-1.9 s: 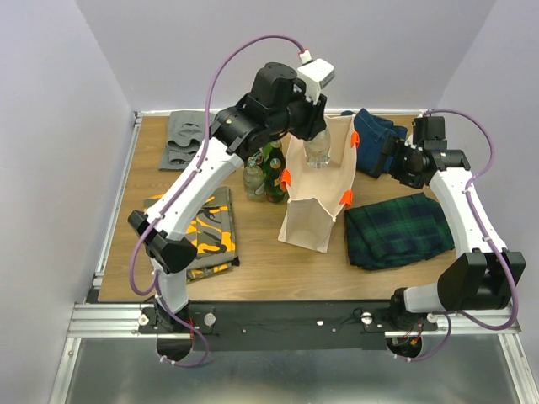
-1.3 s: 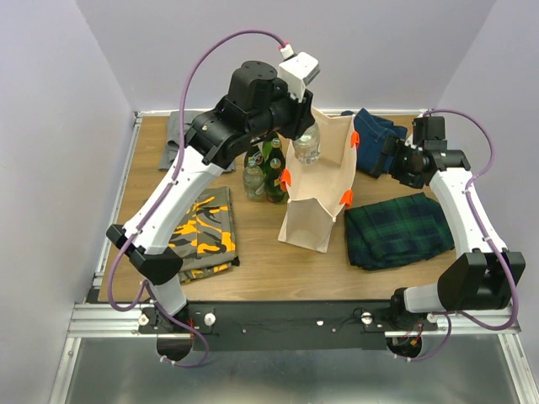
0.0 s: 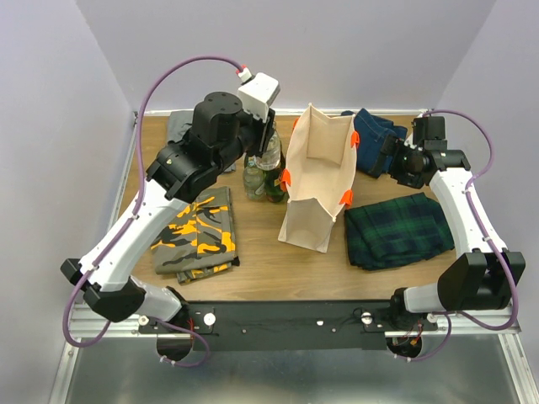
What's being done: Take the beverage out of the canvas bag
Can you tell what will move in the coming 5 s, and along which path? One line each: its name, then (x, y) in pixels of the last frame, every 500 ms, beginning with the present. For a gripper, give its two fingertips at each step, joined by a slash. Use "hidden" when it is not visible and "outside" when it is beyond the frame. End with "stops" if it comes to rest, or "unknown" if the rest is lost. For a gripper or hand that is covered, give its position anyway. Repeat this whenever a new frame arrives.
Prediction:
clear glass bottle: (268, 150) (258, 157) (257, 167) (259, 178) (261, 185) (260, 194) (264, 196) (265, 202) stops
robot's left gripper: (264, 124)/(274, 129) (256, 131)/(266, 135) (256, 144)/(265, 147) (259, 157)/(268, 160) (259, 164)/(267, 167) (258, 175)/(267, 177) (262, 176)/(271, 178) (261, 184)/(269, 186) (264, 181)/(272, 183) stops

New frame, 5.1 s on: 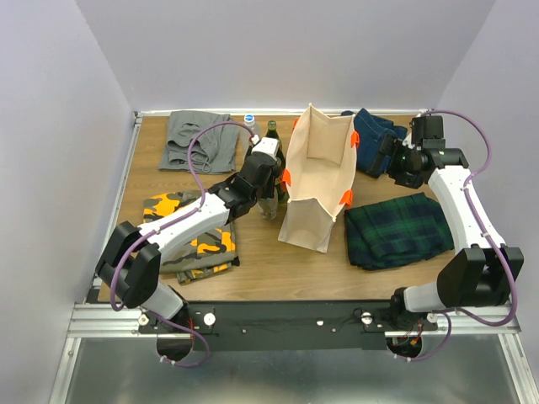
robot's left gripper: (264, 181)/(272, 183) (263, 181)/(272, 183) (263, 177)/(274, 179) (263, 176)/(274, 178) (263, 176)/(274, 178) (264, 178)/(275, 180) (266, 178)/(273, 179) (264, 178)/(274, 180) (259, 176)/(275, 179) (248, 168)/(277, 173) (244, 139)/(275, 146)

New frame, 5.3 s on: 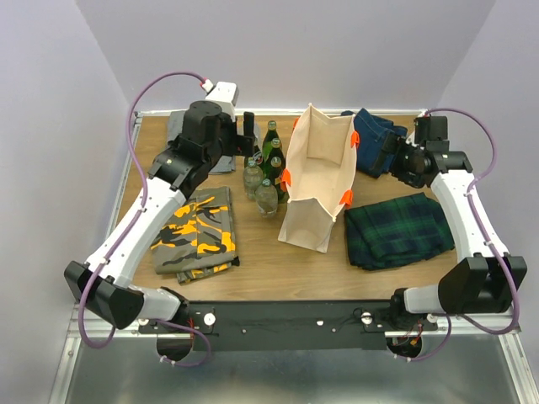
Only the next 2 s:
robot's left gripper: (223, 132)/(254, 137) (199, 138)/(230, 141) (185, 148)/(215, 147) (169, 154)/(200, 151) (159, 160)/(188, 155)
robot's right gripper: (372, 167)/(399, 177) (387, 164)/(415, 175) (399, 158)/(427, 171) (401, 162)/(429, 173) (394, 165)/(422, 174)

